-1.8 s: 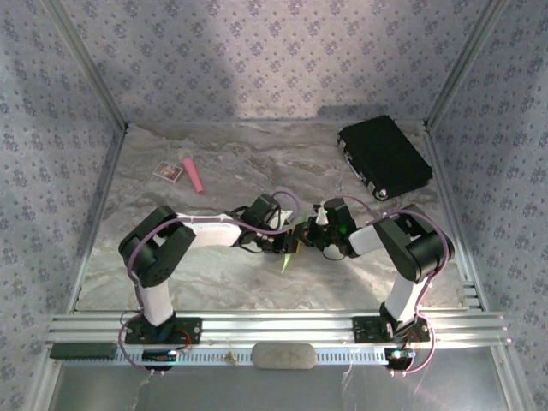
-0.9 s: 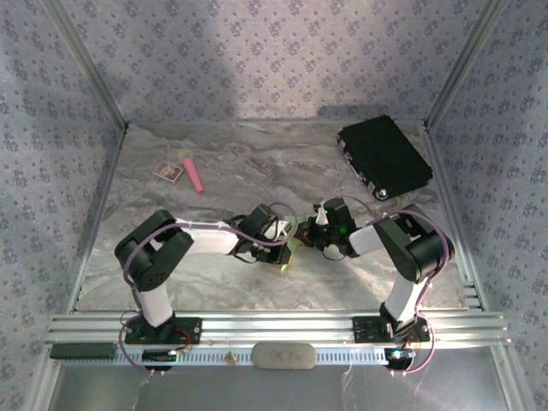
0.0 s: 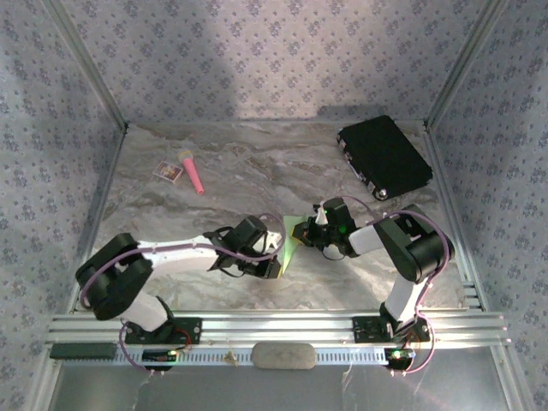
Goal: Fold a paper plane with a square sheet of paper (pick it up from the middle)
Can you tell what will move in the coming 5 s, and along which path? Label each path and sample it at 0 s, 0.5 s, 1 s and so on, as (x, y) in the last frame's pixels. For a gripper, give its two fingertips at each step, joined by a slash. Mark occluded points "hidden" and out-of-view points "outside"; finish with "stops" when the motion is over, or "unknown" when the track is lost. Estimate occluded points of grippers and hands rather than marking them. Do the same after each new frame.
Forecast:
robot's left gripper: (279, 274)/(279, 274) (293, 247)/(294, 247) (292, 248)/(292, 248) (289, 254)/(289, 254) (288, 256)/(288, 256) (288, 256)/(288, 256) (289, 257)/(289, 257) (289, 257)/(290, 257) (289, 257)/(290, 257) (286, 258)/(289, 258) (287, 267)/(288, 267)
robot's right gripper: (291, 234)/(292, 234) (291, 234)/(292, 235) (291, 234)/(292, 234) (297, 234)/(297, 234) (288, 236)/(288, 236) (301, 229)/(301, 229) (316, 217)/(316, 217) (296, 232)/(296, 232) (295, 245)/(295, 245) stops

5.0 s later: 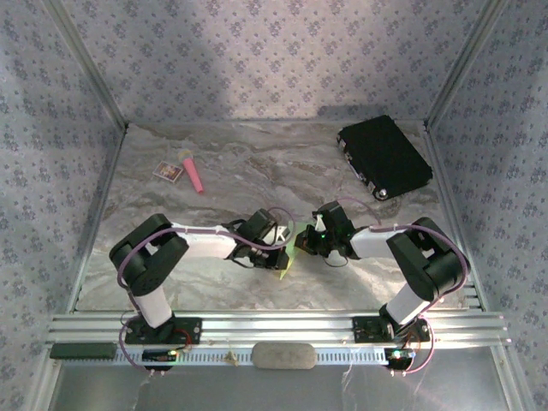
robot's right gripper: (296, 244)/(296, 244) (292, 240)/(292, 240) (289, 254)/(289, 254) (293, 253)/(293, 253) (297, 246)/(297, 246) (303, 236)/(304, 236) (299, 233)/(299, 233) (310, 225)/(310, 225) (321, 213)/(321, 213) (296, 232)/(297, 232) (299, 235)/(299, 236)

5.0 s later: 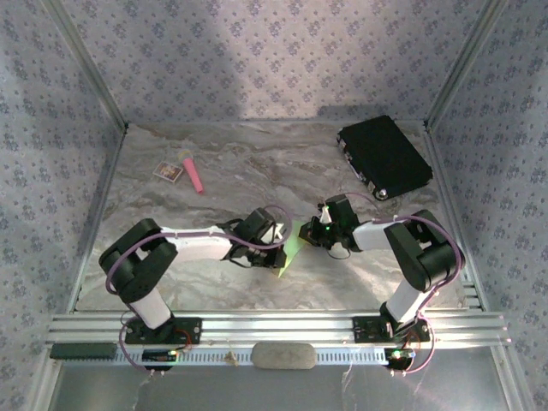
robot's left gripper: (284, 264)/(285, 264) (296, 251)/(296, 251) (298, 252)/(299, 252) (293, 258)/(294, 259) (278, 275)/(280, 275) (277, 263)/(278, 263) (299, 245)/(299, 245) (302, 252)/(302, 252) (291, 264)/(293, 264) (274, 259)/(277, 259) (275, 235)/(280, 234)
robot's right gripper: (299, 235)/(299, 236) (299, 235)/(299, 235) (299, 235)/(300, 235) (300, 235)/(300, 235) (300, 234)/(301, 234) (299, 234)/(300, 234) (300, 234)/(300, 234) (300, 234)/(300, 234) (300, 234)/(300, 234) (299, 231)/(299, 231) (316, 234)/(322, 238)

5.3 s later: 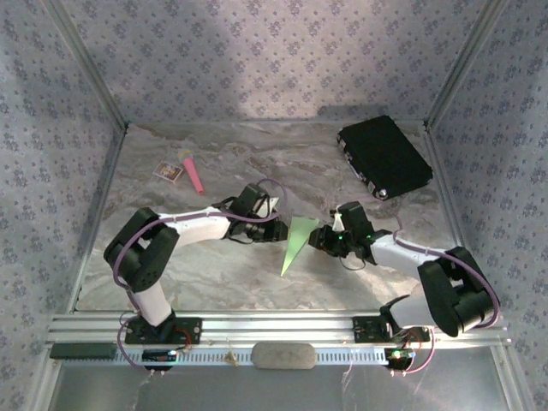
green folded paper plane: (297, 238) (297, 238) (297, 238) (299, 238) (300, 238) (296, 235) (281, 232) (260, 231) stops
robot's left gripper: (282, 237)/(287, 237) (283, 246)/(287, 245) (284, 249)/(288, 248) (288, 252)/(292, 251) (290, 253)/(294, 252) (292, 256)/(293, 256) (272, 239)/(272, 239) (260, 242)/(261, 242) (259, 245)/(260, 245) stops
robot's right gripper: (309, 241)/(315, 245) (305, 244)/(308, 245) (303, 248)/(305, 249) (303, 251)/(304, 252) (302, 253)/(304, 254) (302, 251)/(304, 252) (308, 246)/(309, 246) stops

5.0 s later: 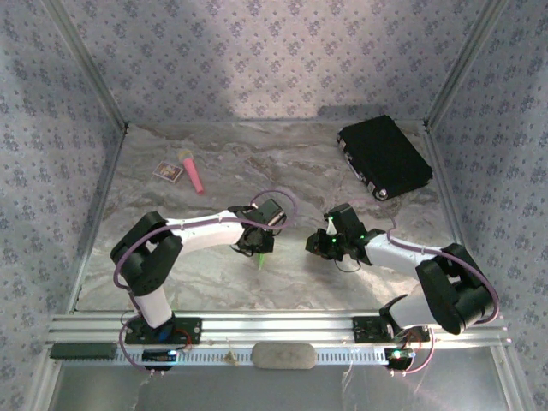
robot's left gripper: (259, 246)/(262, 246) (258, 248)/(262, 248) (258, 246)/(265, 247) (257, 246)/(268, 246) (256, 242)/(269, 241) (242, 229)/(257, 227) (235, 229)/(249, 224) (247, 229)/(251, 227) stops
robot's right gripper: (307, 247)/(310, 249) (306, 248)/(309, 249) (306, 248)/(309, 249) (306, 248)/(310, 249) (309, 247)/(312, 248) (321, 226)/(327, 228) (327, 222)/(336, 225) (322, 227)/(331, 230) (322, 232)/(331, 235) stops

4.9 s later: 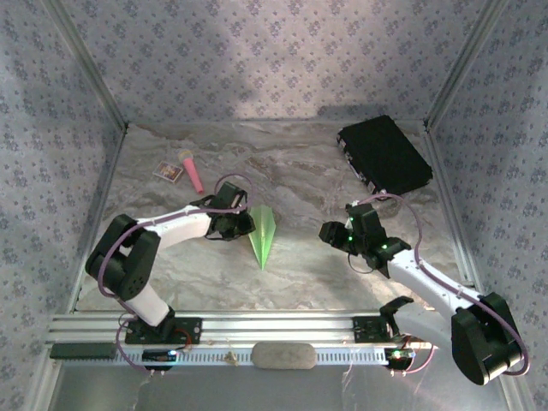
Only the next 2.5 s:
robot's left gripper: (247, 231)/(251, 229) (220, 218)/(240, 213) (141, 206)/(173, 197) (145, 205)/(175, 199) stops
robot's right gripper: (322, 231)/(331, 235) (345, 204)/(370, 209) (385, 204)/(416, 212) (360, 201)/(389, 200) (362, 199)/(391, 199) (368, 194)/(397, 196)

